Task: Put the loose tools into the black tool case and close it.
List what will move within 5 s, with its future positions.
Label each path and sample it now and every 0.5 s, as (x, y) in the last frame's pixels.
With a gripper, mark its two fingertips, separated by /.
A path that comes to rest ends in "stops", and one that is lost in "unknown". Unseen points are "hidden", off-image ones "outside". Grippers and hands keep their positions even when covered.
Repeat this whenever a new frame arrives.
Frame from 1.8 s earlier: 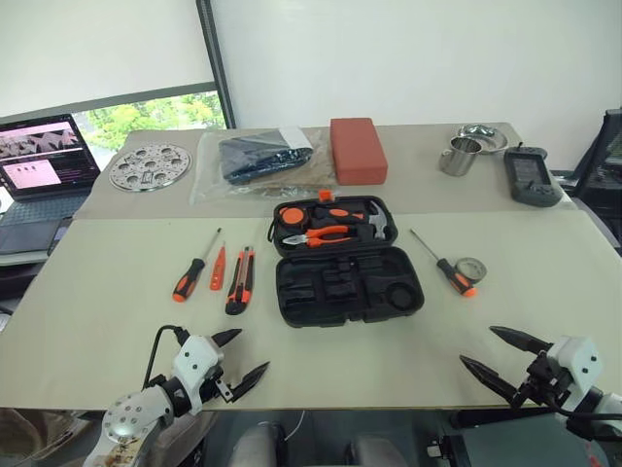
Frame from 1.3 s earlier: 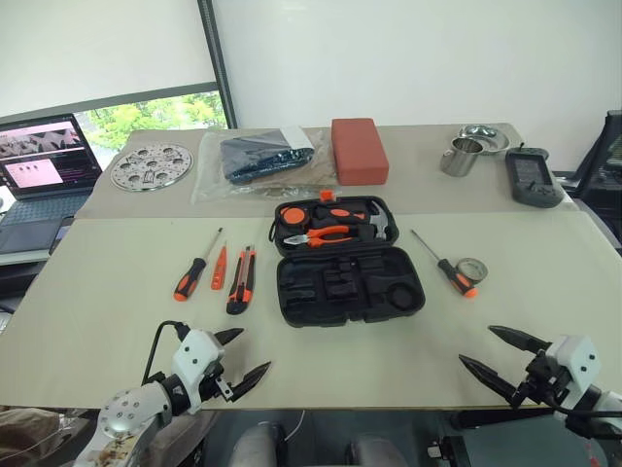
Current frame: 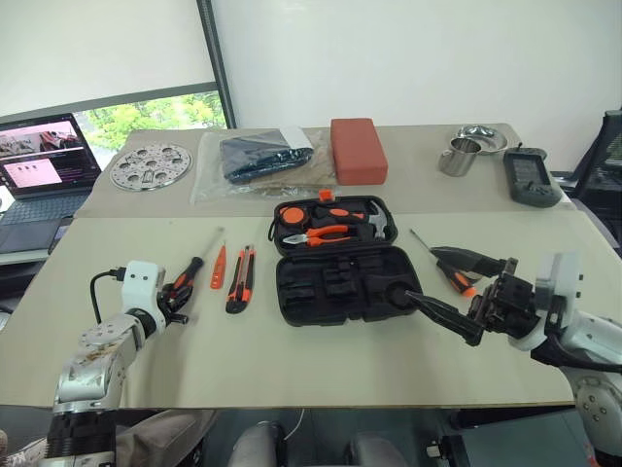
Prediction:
black and orange screwdriver: (191, 270) (268, 250) (327, 242) (322, 257) (321, 259) (321, 260) (322, 260) (319, 260) (316, 259) stops
left gripper: (179, 283)/(192, 287) (248, 252)/(255, 263) (302, 235)/(304, 250) (299, 250)/(299, 264) (296, 252)/(297, 269) (293, 223)/(297, 256) (312, 227)/(314, 247) (328, 248)/(326, 255) (326, 248)/(325, 254) (321, 240)/(322, 245) (299, 229)/(300, 269)
right gripper: (430, 249)/(404, 292) (447, 256)/(420, 296) (464, 265)/(434, 301) (471, 272)/(439, 305) (473, 271)/(440, 304) (474, 269)/(441, 302) (472, 269)/(439, 302) (472, 270)/(438, 302) (467, 265)/(434, 294) (459, 257)/(428, 282) (449, 251)/(426, 266)

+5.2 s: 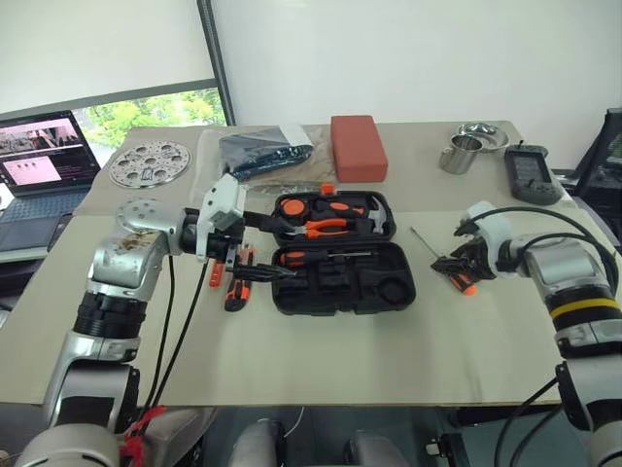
black and orange screwdriver: (450, 270) (448, 269) (447, 242) (377, 257) (369, 258) (361, 260) (354, 261) stops
left gripper: (296, 231)/(296, 273) (297, 246)/(289, 294) (286, 243)/(280, 291) (249, 253)/(249, 302) (250, 253)/(250, 301) (250, 252)/(251, 300) (251, 251)/(253, 298) (251, 250)/(253, 297) (251, 248)/(253, 295) (238, 257)/(246, 291) (218, 269)/(237, 284)
right gripper: (450, 255)/(431, 267) (446, 255)/(432, 263) (442, 231)/(433, 238) (370, 249)/(367, 260) (364, 251)/(360, 265) (357, 253)/(354, 270) (346, 243)/(344, 263) (344, 248)/(342, 262) (342, 253)/(340, 262) (340, 248)/(337, 264) (338, 237)/(330, 266)

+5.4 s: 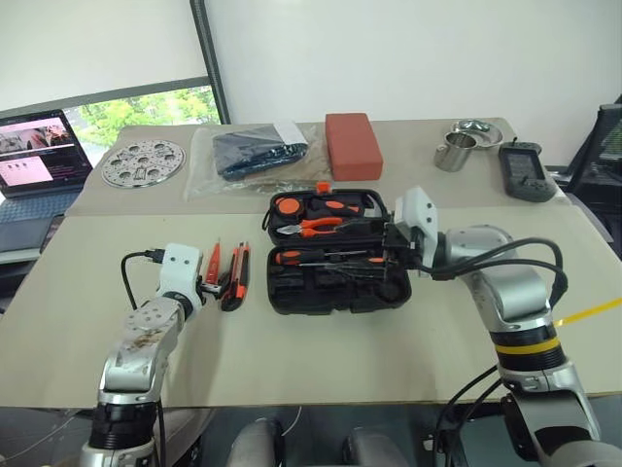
orange voltage tester pen: (213, 266) (240, 260) (274, 254) (309, 250) (312, 266) (309, 272) stops
left gripper: (202, 278)/(229, 278) (229, 268)/(246, 272) (261, 256)/(269, 265) (292, 246)/(292, 260) (293, 256)/(295, 272) (292, 259)/(294, 280) (299, 249)/(300, 285) (307, 241)/(310, 261) (305, 262)/(305, 270) (302, 263)/(301, 269) (301, 261)/(300, 267)
right gripper: (335, 229)/(326, 268) (356, 233)/(344, 271) (381, 240)/(366, 276) (404, 245)/(386, 281) (402, 247)/(383, 283) (400, 246)/(382, 282) stops

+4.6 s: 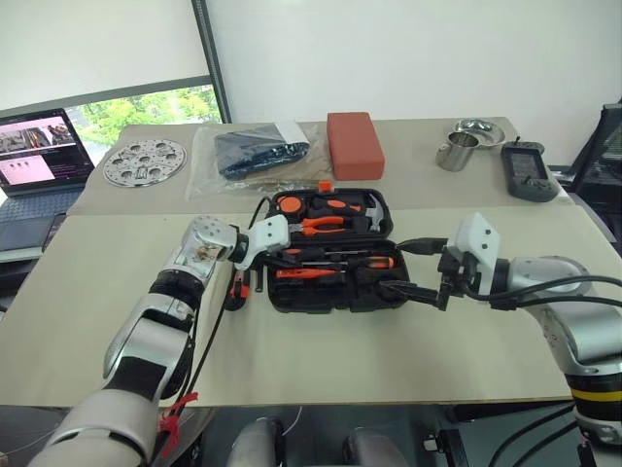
orange and black utility knife: (238, 278) (238, 278) (239, 278) (242, 274) (242, 264) (249, 238) (318, 258) (328, 284) (327, 291) stops
left gripper: (301, 262)/(300, 268) (298, 255)/(297, 261) (275, 242)/(276, 249) (228, 280)/(250, 283) (230, 269)/(249, 274) (239, 240)/(255, 251) (304, 251)/(304, 274) (317, 272)/(315, 297) (319, 269)/(315, 303) (325, 259)/(321, 290) (335, 262)/(332, 268)
right gripper: (396, 246)/(379, 283) (393, 245)/(377, 282) (379, 240)/(364, 278) (370, 237)/(356, 277) (370, 236)/(356, 275) (374, 233)/(360, 273) (401, 248)/(385, 284) (405, 256)/(388, 294) (405, 252)/(387, 289) stops

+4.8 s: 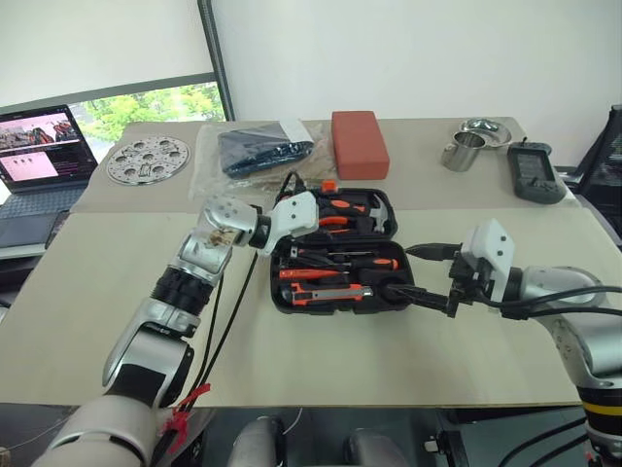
roll of electrical tape: hidden hidden hidden hidden hidden (468, 267) (468, 267) (462, 266) (431, 261) (407, 272) (397, 282)
left gripper: (334, 257)/(332, 264) (335, 269)/(331, 275) (335, 281)/(329, 285) (324, 283)/(318, 287) (318, 285)/(312, 291) (331, 271)/(327, 278) (337, 252)/(334, 280) (327, 244)/(324, 292) (317, 252)/(310, 299) (312, 257)/(304, 306) (310, 257)/(303, 306)
right gripper: (405, 250)/(386, 287) (405, 252)/(386, 288) (404, 253)/(386, 289) (405, 253)/(386, 289) (406, 253)/(387, 289) (437, 254)/(418, 286) (462, 257)/(446, 283) (458, 262)/(448, 280) (428, 264)/(421, 275) (407, 273)/(402, 284) (391, 275)/(387, 305)

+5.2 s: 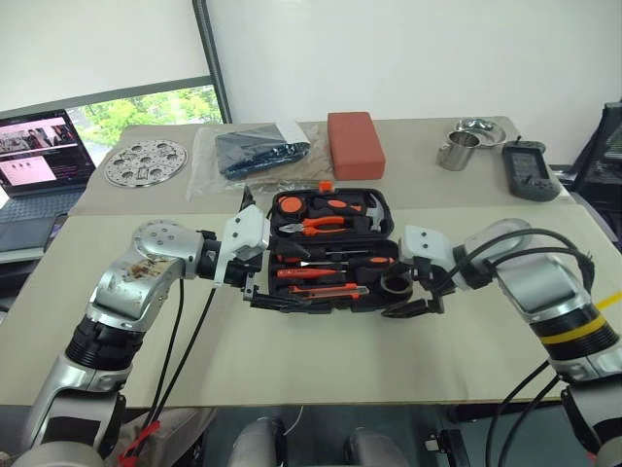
black and orange screwdriver: (312, 254) (312, 254) (312, 254) (312, 254) (312, 254) (312, 254) (305, 256) (302, 256) (305, 261) (291, 275) hidden
black and orange screwdriver: (361, 264) (361, 264) (361, 264) (361, 264) (361, 264) (361, 264) (352, 263) (349, 264) (352, 269) (333, 298) hidden
orange voltage tester pen: (307, 273) (307, 273) (307, 273) (307, 273) (307, 273) (307, 273) (299, 275) (296, 276) (299, 281) (274, 293) hidden
orange and black utility knife: (323, 295) (323, 295) (323, 295) (323, 295) (323, 295) (323, 295) (317, 296) (314, 297) (316, 303) (283, 318) hidden
roll of electrical tape: (396, 283) (396, 283) (395, 284) (391, 288) (391, 288) (391, 288) (385, 287) (382, 289) (386, 296) (353, 333) hidden
black tool case: (336, 252) (336, 252) (336, 252) (336, 252) (336, 252) (336, 252) (329, 250) (327, 251) (329, 247) (312, 270) (317, 306)
left gripper: (310, 256)/(302, 305) (310, 255)/(303, 303) (310, 255)/(303, 303) (311, 255)/(303, 303) (255, 204)/(278, 231) (262, 209)/(265, 214) (273, 218)/(274, 223) (266, 212)/(267, 218) (259, 209)/(259, 214) (266, 226)/(265, 233) (222, 290)/(215, 299)
right gripper: (385, 272)/(381, 314) (391, 270)/(387, 300) (416, 275)/(414, 280) (408, 280)/(406, 286) (412, 229)/(404, 243) (389, 216)/(388, 221) (380, 218)/(379, 223) (379, 220)/(378, 225) (387, 220)/(387, 226) (390, 262)/(388, 268) (416, 306)/(422, 326)

